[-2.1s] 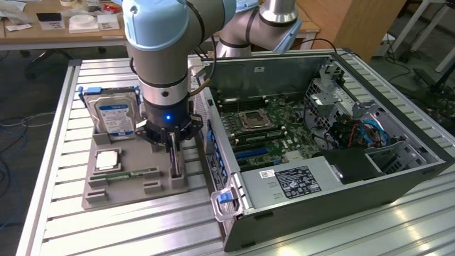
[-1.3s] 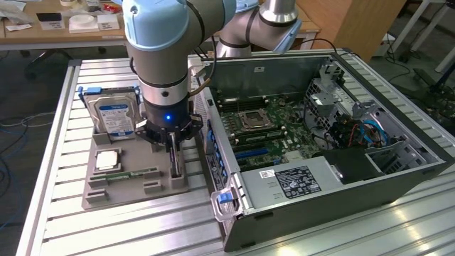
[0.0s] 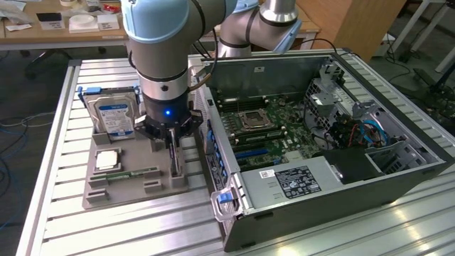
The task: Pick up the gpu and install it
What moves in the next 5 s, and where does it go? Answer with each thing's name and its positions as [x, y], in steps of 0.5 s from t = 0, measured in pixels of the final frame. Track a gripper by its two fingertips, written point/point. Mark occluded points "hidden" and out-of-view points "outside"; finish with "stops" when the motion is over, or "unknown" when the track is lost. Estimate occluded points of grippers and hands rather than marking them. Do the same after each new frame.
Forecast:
graphics card: [173, 149] [172, 146] [172, 142] [171, 138] [171, 133] [170, 128] [170, 123] [169, 119] [169, 115] [169, 111] [168, 106]
gripper: [176, 143]/[168, 144] [176, 140]/[168, 141] [175, 135]/[167, 136] [175, 131]/[167, 132] [174, 125]/[166, 126] [174, 120]/[165, 121] [173, 115]/[165, 116] [173, 112]/[164, 112] [173, 112]/[164, 112] [173, 107]/[164, 107] [172, 101]/[163, 101]

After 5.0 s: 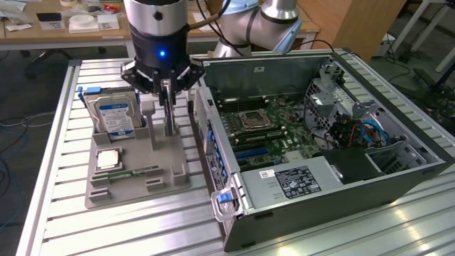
graphics card: [168, 106] [168, 99] [167, 94] [167, 89] [167, 86] [167, 85] stops
gripper: [172, 101]/[163, 101] [172, 94]/[162, 95] [171, 90]/[162, 90] [171, 85]/[161, 86] stops

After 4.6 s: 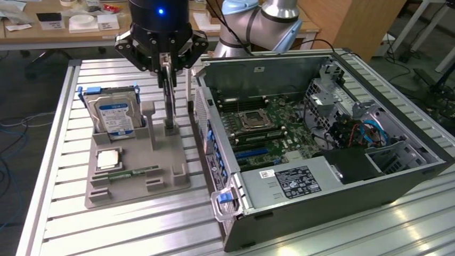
graphics card: [168, 82] [168, 82] [170, 82] [173, 81] [180, 80] [187, 79] [193, 78] [201, 77] [209, 77] [218, 76] [226, 76]
gripper: [172, 84]/[162, 84] [172, 84]/[162, 84] [174, 84]/[164, 84] [178, 82]/[168, 83] [182, 81]/[172, 81] [188, 79]/[178, 80] [195, 78]/[185, 79] [203, 77]/[194, 77] [211, 76]/[202, 76] [220, 75]/[211, 75] [228, 74]/[219, 75]

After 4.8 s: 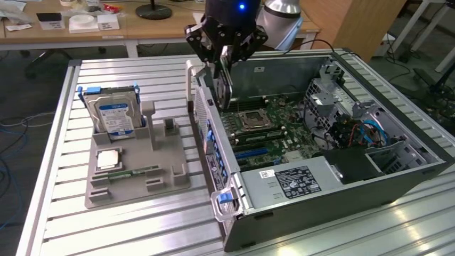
graphics card: [223, 76] [231, 76] [239, 75] [242, 75] [245, 75] [249, 75] [255, 74] [261, 74] [267, 73] [273, 73] [279, 73]
gripper: [225, 75]/[216, 75] [233, 74]/[224, 74] [240, 74]/[232, 74] [245, 74]/[237, 74] [248, 74]/[240, 75] [249, 74]/[240, 75] [255, 74]/[247, 74] [263, 74]/[255, 74] [268, 74]/[260, 75] [272, 74]/[264, 74] [279, 74]/[271, 74]

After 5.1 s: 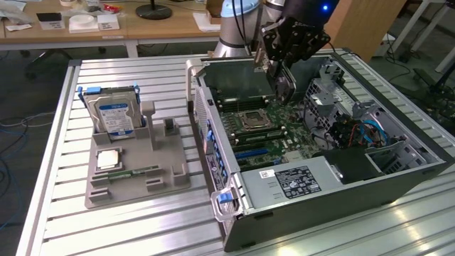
graphics card: [280, 73] [286, 72] [292, 72] [298, 72] [304, 71] [310, 71] [316, 70] [321, 70] [326, 69] stops
gripper: [280, 74]/[272, 74] [288, 73]/[280, 73] [295, 72]/[287, 72] [301, 72]/[294, 72] [306, 72]/[299, 72] [312, 72]/[305, 72] [318, 72]/[311, 72] [324, 71]/[317, 71] [329, 71]/[322, 71] stops

